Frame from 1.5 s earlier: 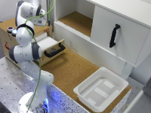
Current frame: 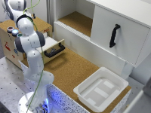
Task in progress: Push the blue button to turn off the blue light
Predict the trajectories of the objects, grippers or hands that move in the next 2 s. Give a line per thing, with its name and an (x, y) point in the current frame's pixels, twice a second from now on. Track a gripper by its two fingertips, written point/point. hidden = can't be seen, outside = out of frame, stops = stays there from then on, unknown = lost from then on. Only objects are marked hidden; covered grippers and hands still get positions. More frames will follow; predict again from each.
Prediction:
gripper: (18, 23)/(17, 23) (16, 25)/(16, 25) (17, 27)/(17, 27) (18, 26)/(18, 26) (19, 23)/(18, 23)

